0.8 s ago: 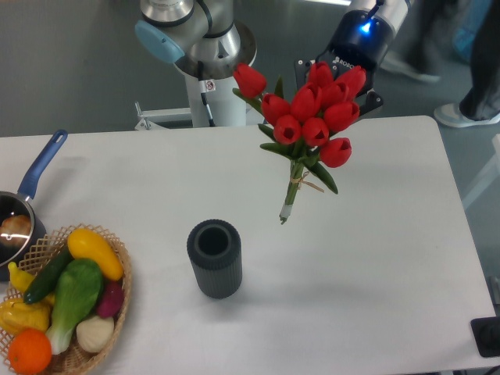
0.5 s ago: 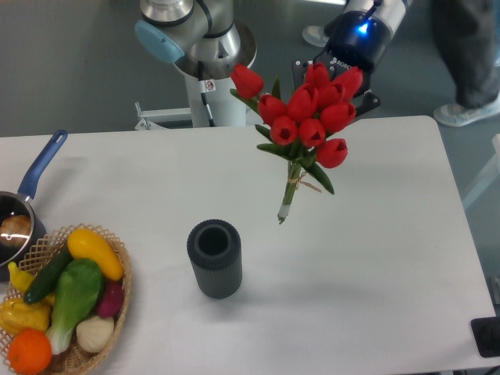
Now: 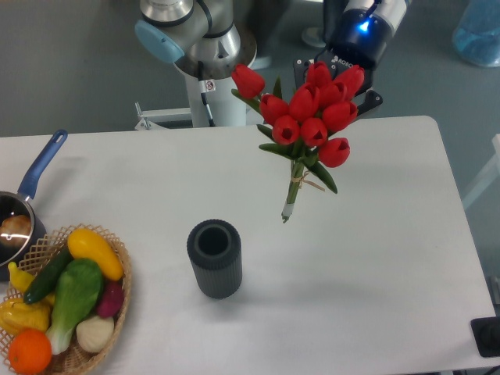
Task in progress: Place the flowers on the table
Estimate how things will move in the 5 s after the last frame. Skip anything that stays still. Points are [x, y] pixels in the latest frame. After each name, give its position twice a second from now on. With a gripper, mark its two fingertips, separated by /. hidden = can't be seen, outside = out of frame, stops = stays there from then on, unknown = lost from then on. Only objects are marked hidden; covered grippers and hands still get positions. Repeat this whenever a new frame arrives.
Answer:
red tulip bouquet: [305, 125] [325, 143] [355, 148] [351, 166] [337, 195] [329, 212] [325, 220] [321, 226] [319, 230] stops
gripper: [307, 142]/[307, 142] [329, 154]/[329, 153] [367, 146]/[367, 146] [371, 140]/[371, 140] [348, 181]/[348, 181] [347, 191]/[347, 191] [340, 202]/[339, 202] [339, 207]/[338, 207] [333, 214]/[331, 214] [343, 220]/[323, 209] [379, 219]/[339, 203]

